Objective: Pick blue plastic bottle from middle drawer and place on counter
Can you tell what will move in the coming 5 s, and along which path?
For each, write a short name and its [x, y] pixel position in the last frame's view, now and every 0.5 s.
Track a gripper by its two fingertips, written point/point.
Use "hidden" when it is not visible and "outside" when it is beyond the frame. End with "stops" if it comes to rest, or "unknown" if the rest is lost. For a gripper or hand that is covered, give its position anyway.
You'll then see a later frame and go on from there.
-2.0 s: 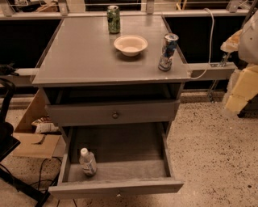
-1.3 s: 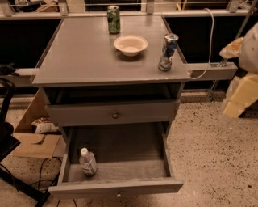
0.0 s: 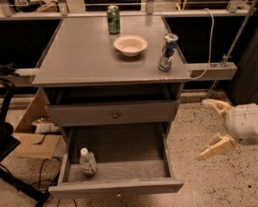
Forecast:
robot gripper: [196, 158]/[203, 101] [196, 158]/[202, 100] [177, 156]/[186, 103] [155, 155]/[165, 109] [140, 159]/[151, 114] [125, 163]/[136, 120] [109, 168]/[119, 126] [100, 172]/[111, 132] [92, 175]/[102, 136] [86, 178]/[97, 140] [81, 174]/[90, 145]

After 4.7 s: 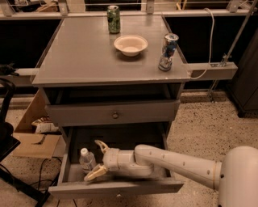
clear plastic bottle: [88, 163] [88, 163] [87, 163] [87, 162] [92, 158] [88, 132] [76, 77] [63, 30] [56, 16] [58, 24] [58, 31]
robot gripper: [84, 180]/[95, 141] [80, 172]/[88, 148] [78, 168]/[85, 150] [78, 166]/[85, 149] [81, 161]/[90, 146] [76, 135]/[88, 119] [59, 77]/[75, 62] [43, 29]/[62, 14] [35, 12]/[54, 0] [39, 22]/[58, 9] [40, 30]/[58, 17]

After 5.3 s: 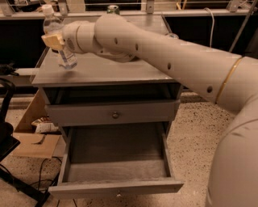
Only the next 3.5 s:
clear plastic bottle: [60, 38] [63, 46] [65, 48] stops
robot gripper: [42, 37]/[60, 25] [46, 44]/[63, 33] [49, 46]/[67, 36] [48, 47]/[67, 36] [46, 51]/[70, 35] [34, 47]/[69, 22] [23, 43]/[67, 9] [23, 29]/[62, 0]

